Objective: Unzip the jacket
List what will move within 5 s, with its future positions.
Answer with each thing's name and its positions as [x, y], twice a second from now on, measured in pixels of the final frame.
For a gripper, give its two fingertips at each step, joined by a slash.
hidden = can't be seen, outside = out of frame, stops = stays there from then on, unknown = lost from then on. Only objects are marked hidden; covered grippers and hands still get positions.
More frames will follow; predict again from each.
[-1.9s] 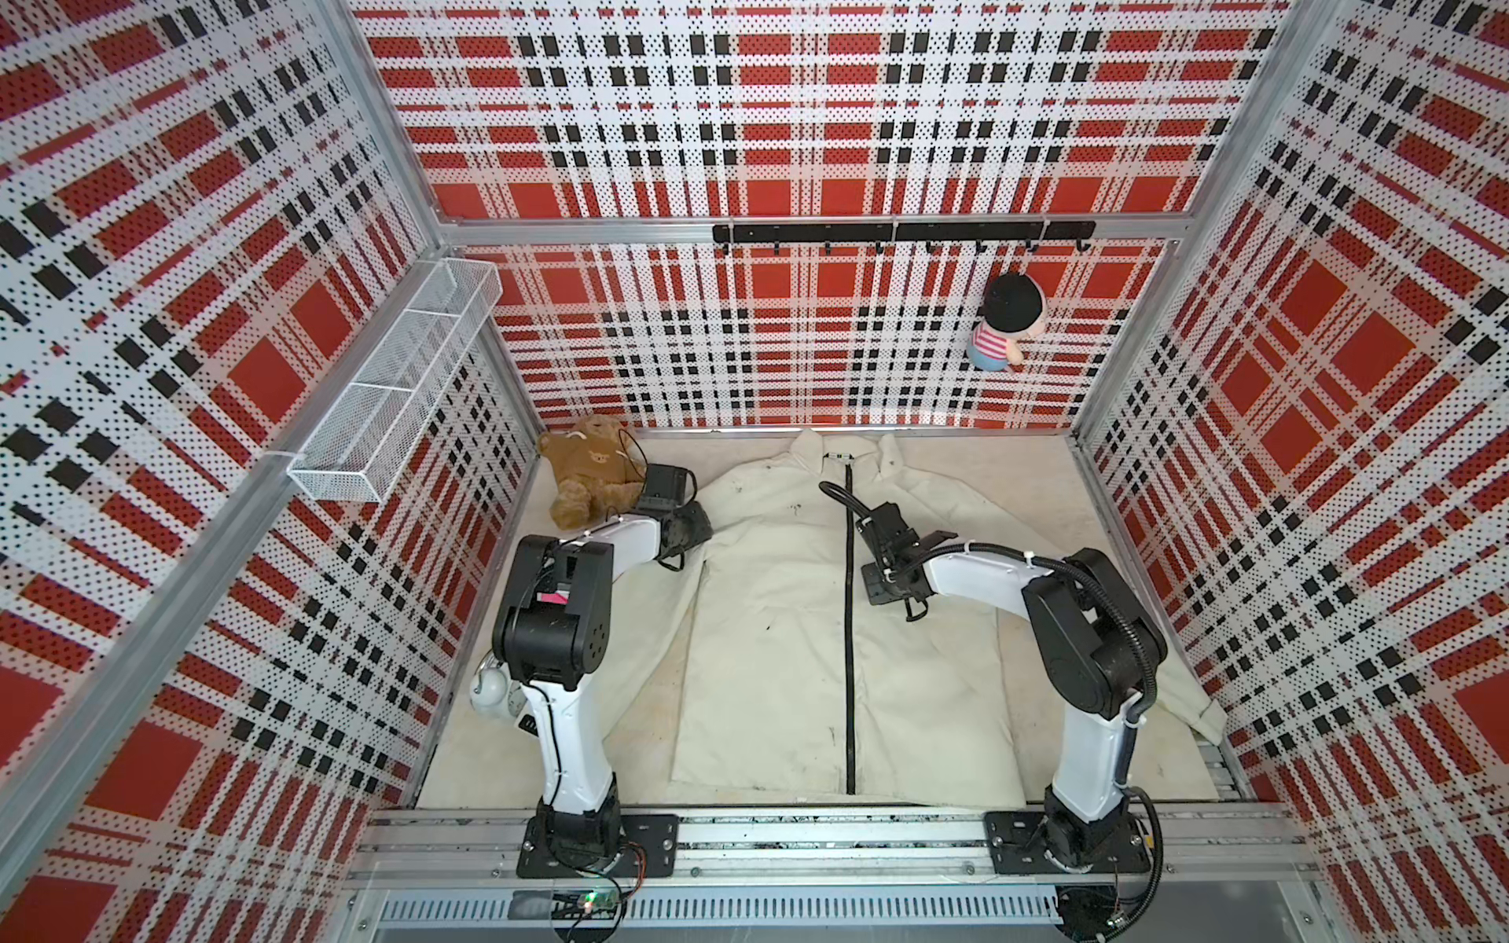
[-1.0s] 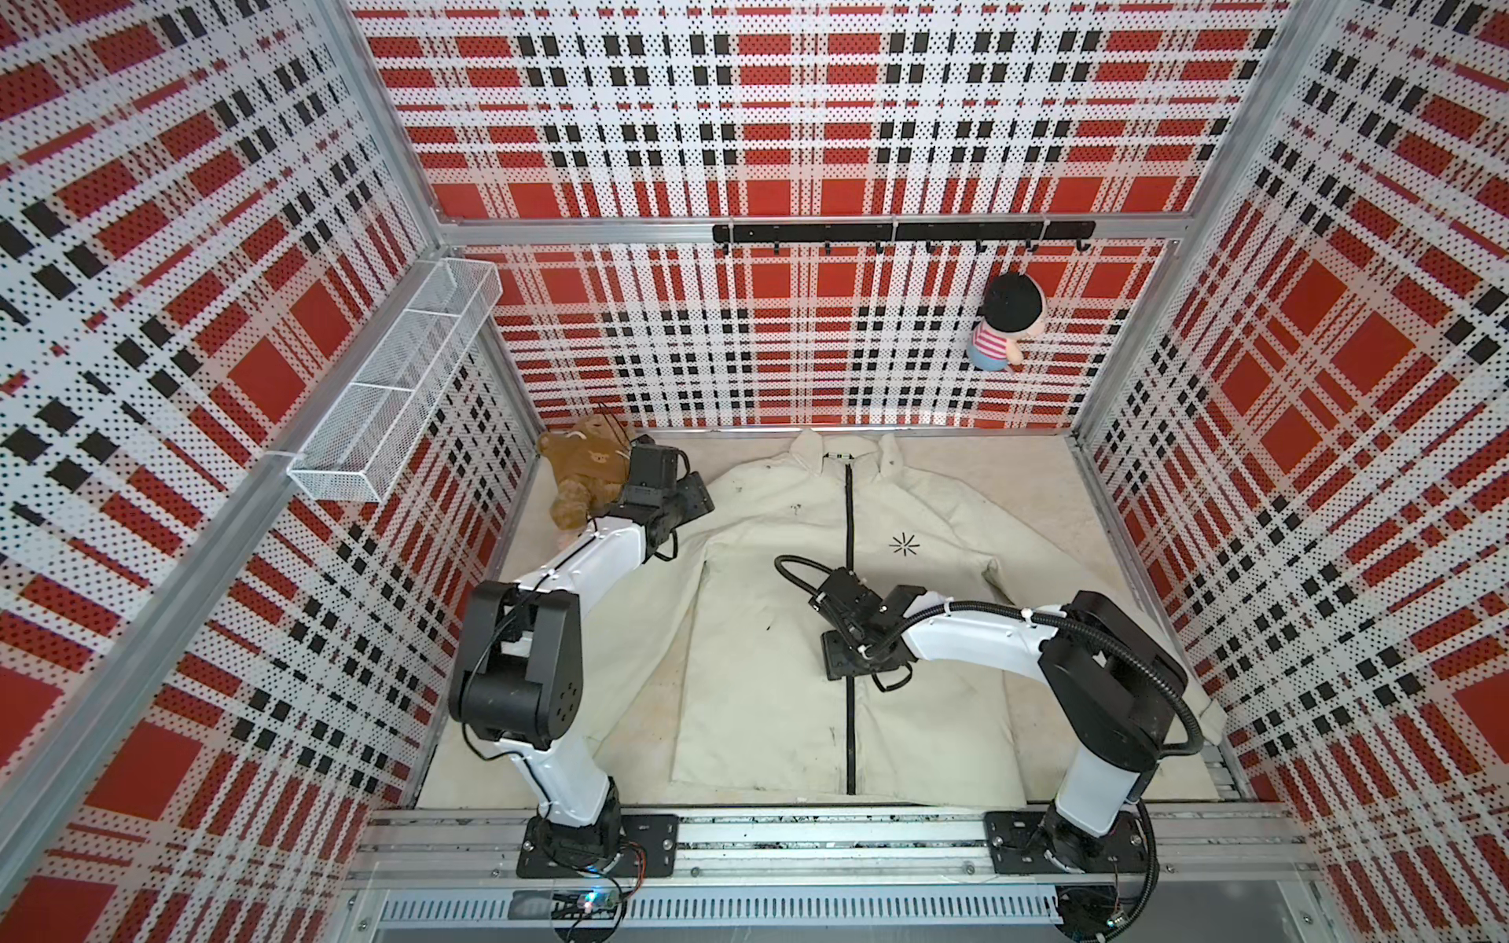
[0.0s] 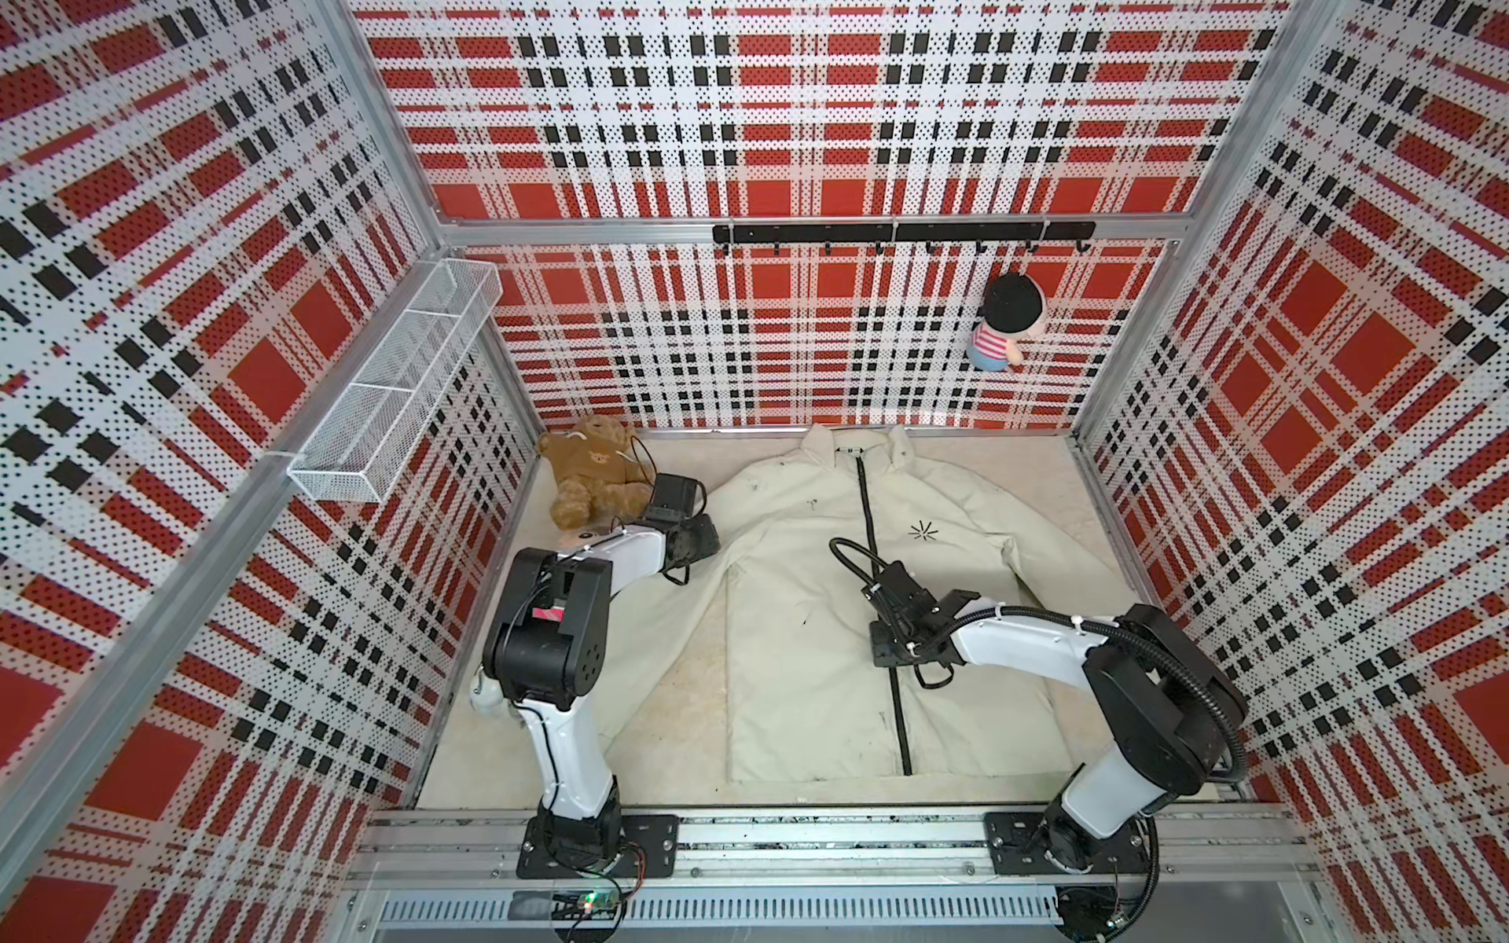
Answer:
robot's left gripper: [695, 546]/[711, 540] [707, 462]/[732, 451] [799, 467]/[815, 460] [807, 422]/[848, 413] [812, 460]/[850, 453] [829, 472]/[837, 469] [846, 448]/[847, 447] stops
robot's right gripper: [884, 650]/[899, 648] [881, 536]/[916, 534] [901, 545]/[933, 543] [876, 566]/[899, 564] [896, 527]/[929, 526] [909, 557]/[941, 556] [909, 517]/[941, 518] [886, 493]/[911, 486] [883, 486]/[900, 481] stops

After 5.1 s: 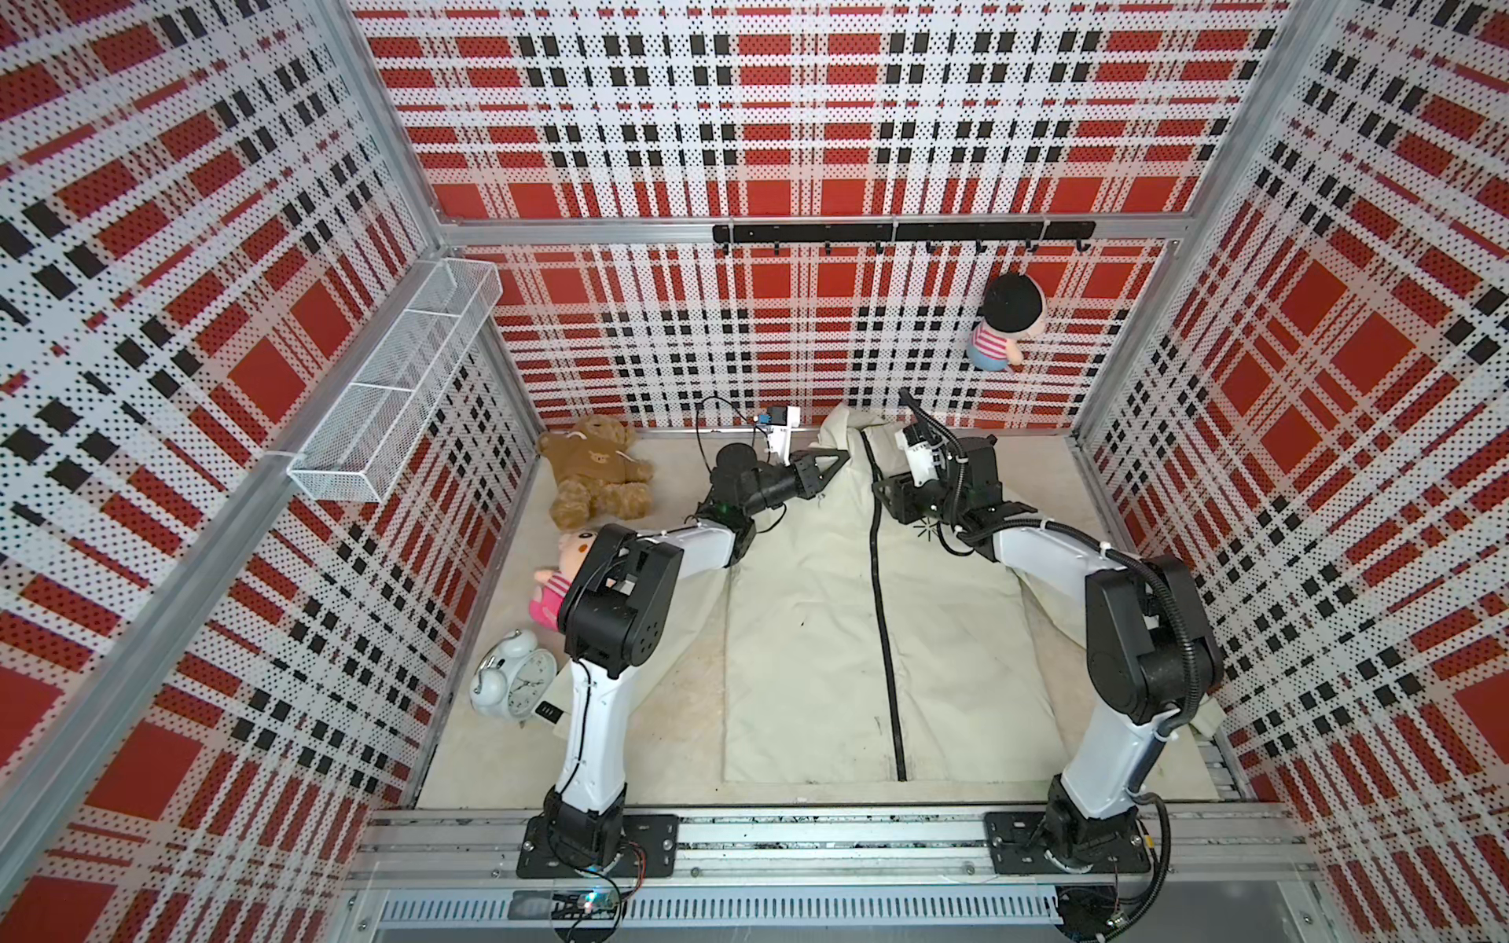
robot's left gripper: [848, 455]/[849, 455] [845, 452]/[846, 452] [836, 445]/[836, 445] [790, 388]/[820, 404] [839, 386]/[840, 423] [851, 422]/[836, 460] [703, 129]/[771, 150] [817, 277]/[875, 320] [830, 383]/[860, 431] [828, 446]/[846, 499] [807, 446]/[818, 509]
robot's right gripper: [872, 487]/[888, 481] [875, 480]/[880, 478] [875, 493]/[878, 492] [896, 499]/[898, 497] [889, 496]/[891, 494] [888, 494]/[891, 492] [887, 489]/[889, 487] [893, 496]/[895, 494] [892, 500]/[894, 497] [884, 513]/[885, 511] [884, 514]/[886, 512]

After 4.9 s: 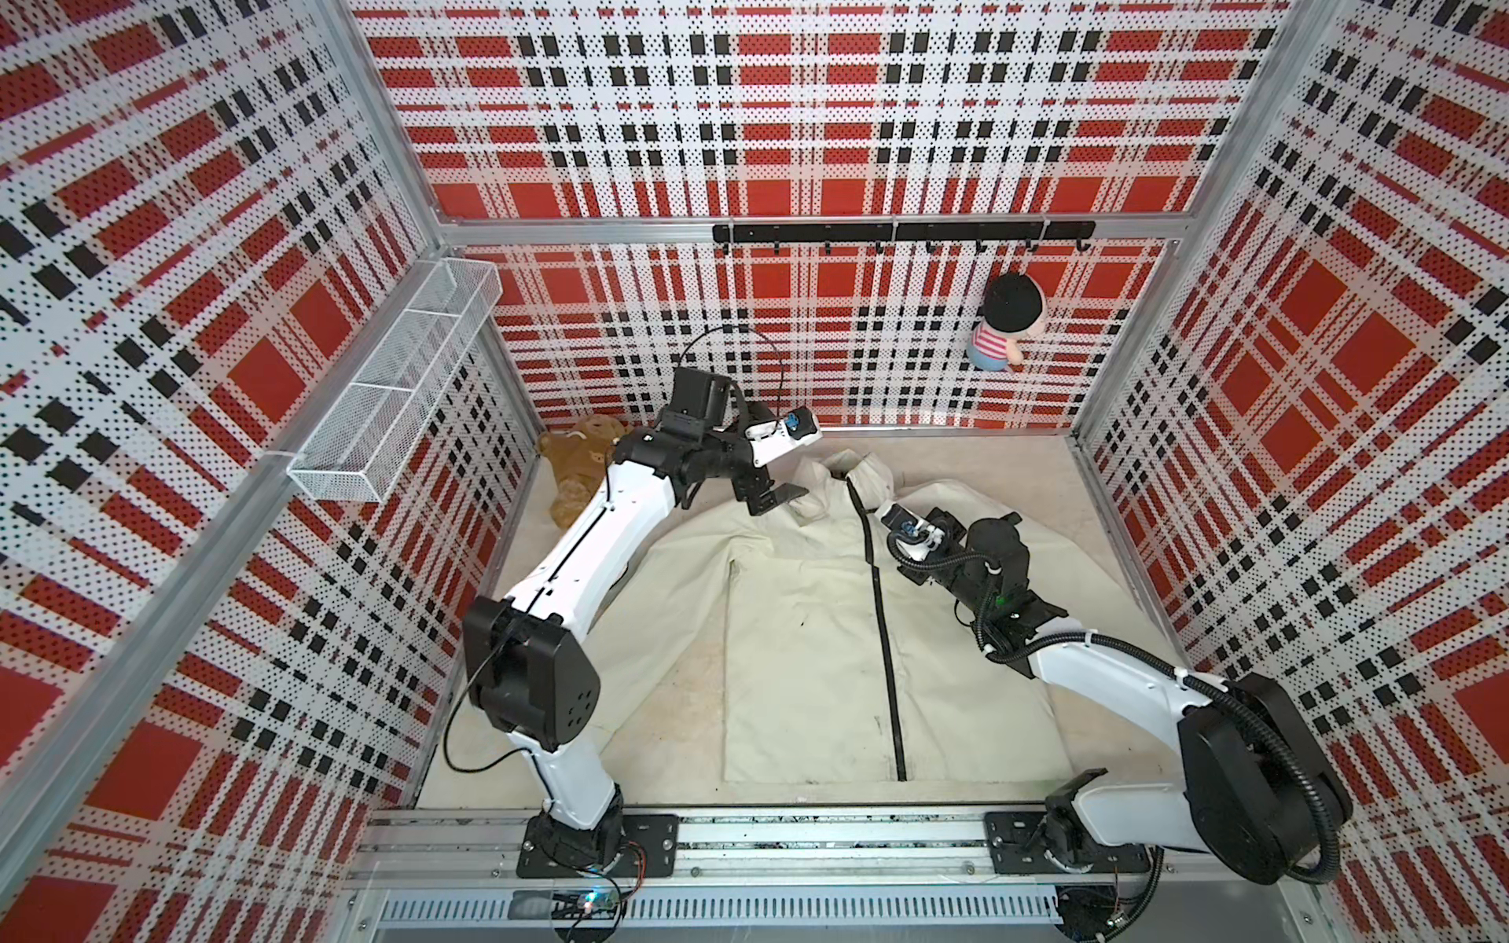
cream jacket with black zipper: [872, 613] [872, 613] [872, 613] [872, 613] [872, 613] [872, 613] [872, 613] [872, 613] [872, 612] [870, 608] [849, 585]
robot's left gripper: [792, 435]/[808, 494] [849, 493]/[849, 543] [852, 481]/[854, 525] [852, 473]/[851, 514] [851, 508]/[851, 511] [857, 508]/[856, 521] [864, 505]/[863, 522] [866, 504]/[865, 517] [856, 445]/[857, 446] [850, 429]/[851, 430] [800, 369]/[801, 369]
robot's right gripper: [884, 515]/[885, 512] [884, 514]/[885, 512] [883, 514]/[885, 512] [883, 511]/[885, 509] [882, 509]/[884, 506] [887, 504]/[889, 502] [884, 500]/[886, 498] [881, 505]/[883, 503] [890, 492]/[892, 490] [874, 486]/[876, 484] [857, 533]/[858, 531]

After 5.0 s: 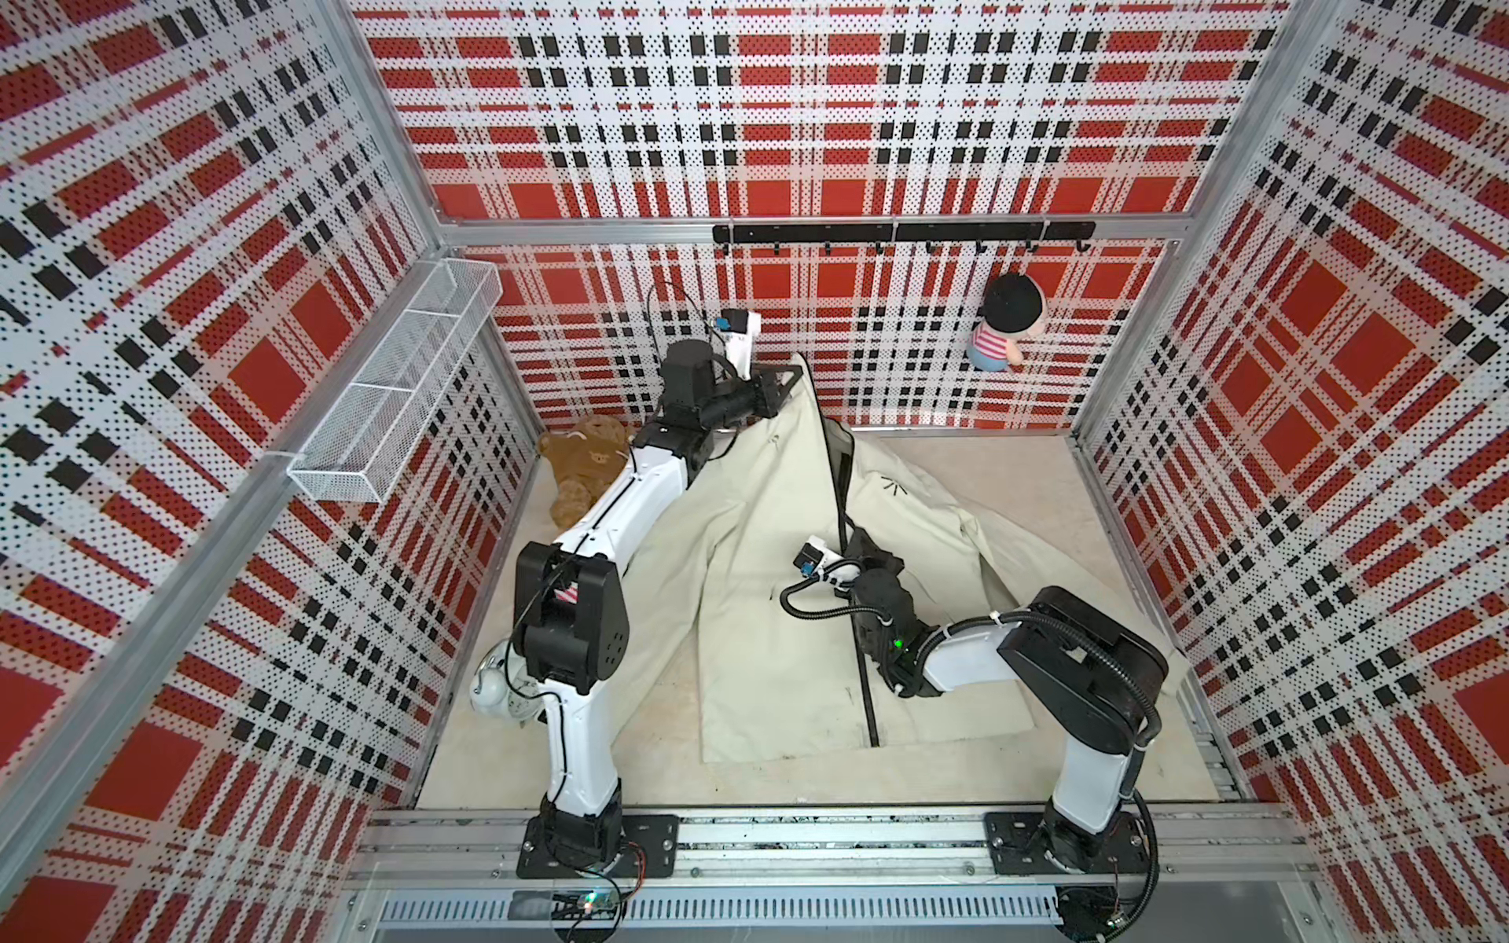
cream jacket with black zipper: [849, 585] [832, 566] [823, 573] [823, 573] [826, 572] [829, 575] [830, 580] [830, 580] [835, 581] [863, 586] [882, 592]
robot's left gripper: [800, 369]/[801, 369] [778, 348]/[780, 348] [769, 369]/[770, 369] [758, 375]/[760, 374] [749, 376]/[751, 376] [742, 374]/[751, 373] [690, 387]/[747, 388] [694, 540]/[748, 530] [692, 624]/[738, 600] [722, 624]/[736, 616] [747, 617]/[787, 604]
robot's right gripper: [857, 533]/[858, 531] [836, 597]/[837, 595] [822, 666]/[823, 663] [829, 717]/[831, 715] [836, 752]/[837, 750] [847, 771]/[854, 761] [833, 678]/[874, 659] [910, 601]/[959, 611] [921, 617]/[945, 623] [1000, 611]/[1002, 613] [994, 605]/[1026, 623]

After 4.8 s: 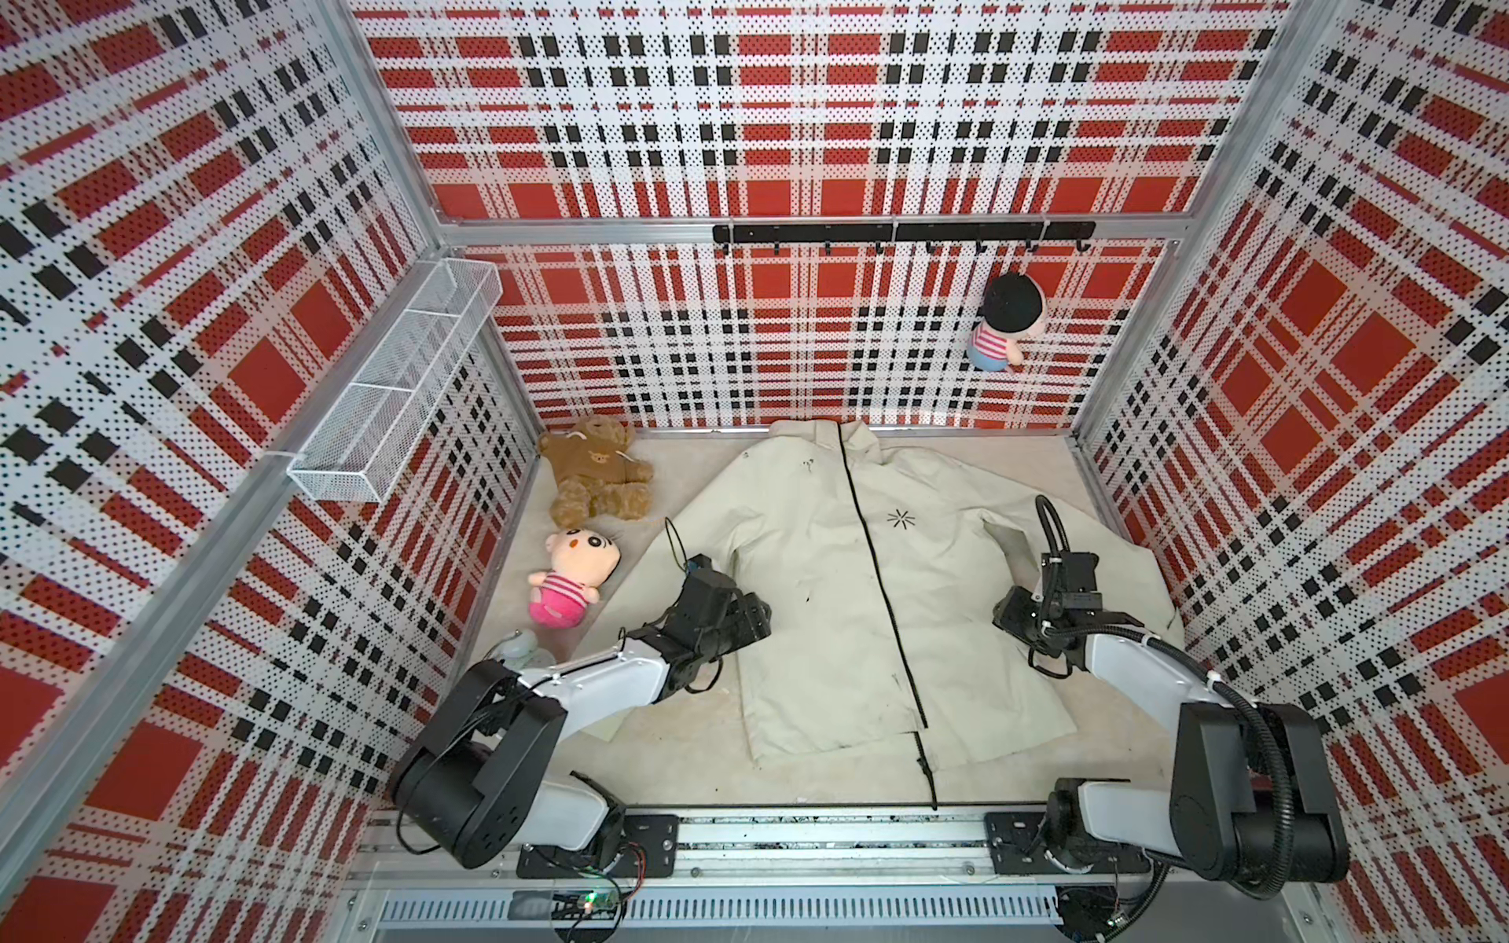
robot's left gripper: [732, 626]/[769, 611] [748, 664]/[784, 650] [755, 693]/[787, 680] [760, 713]/[791, 702] [753, 710]/[787, 697] [752, 733]/[778, 724] [768, 725]/[770, 725] [736, 694]/[744, 686] [746, 721]/[774, 708] [762, 711]/[785, 701] [749, 702]/[770, 690]
robot's right gripper: [997, 608]/[1020, 623] [977, 584]/[1011, 596] [932, 621]/[961, 626] [910, 629]/[933, 634] [910, 630]/[933, 635] [910, 630]/[931, 634] [912, 629]/[930, 633] [909, 622]/[924, 626] [896, 626]/[924, 632] [907, 682]/[934, 687] [896, 709]/[915, 712]

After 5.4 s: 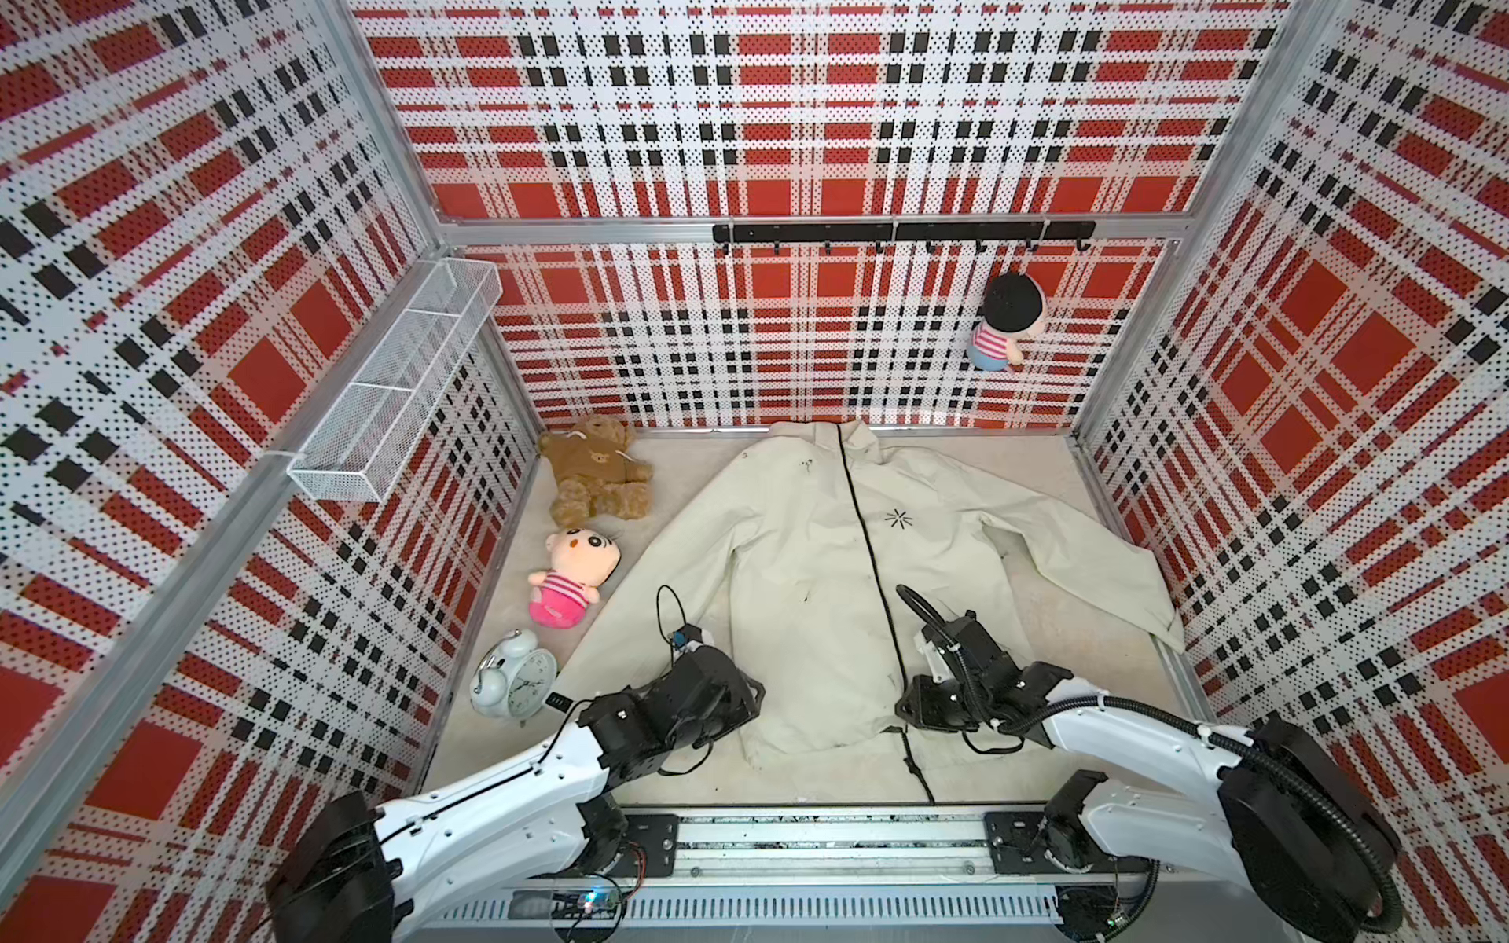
robot's left gripper: [742, 700]/[762, 689] [721, 679]/[739, 668] [703, 670]/[725, 659] [692, 644]/[728, 627] [732, 527]/[748, 519] [748, 504]/[750, 503] [705, 518]/[719, 510] [821, 425]/[837, 415] [775, 470]/[791, 459] [773, 452]/[795, 445] [752, 487]/[772, 479]
robot's right gripper: [897, 712]/[907, 713] [864, 698]/[866, 698] [890, 727]/[893, 726] [885, 684]/[934, 679] [927, 578]/[947, 580] [915, 521]/[934, 523] [881, 465]/[913, 465] [884, 478]/[909, 480] [915, 477]/[933, 482] [913, 472]/[940, 478] [900, 465]/[932, 464]

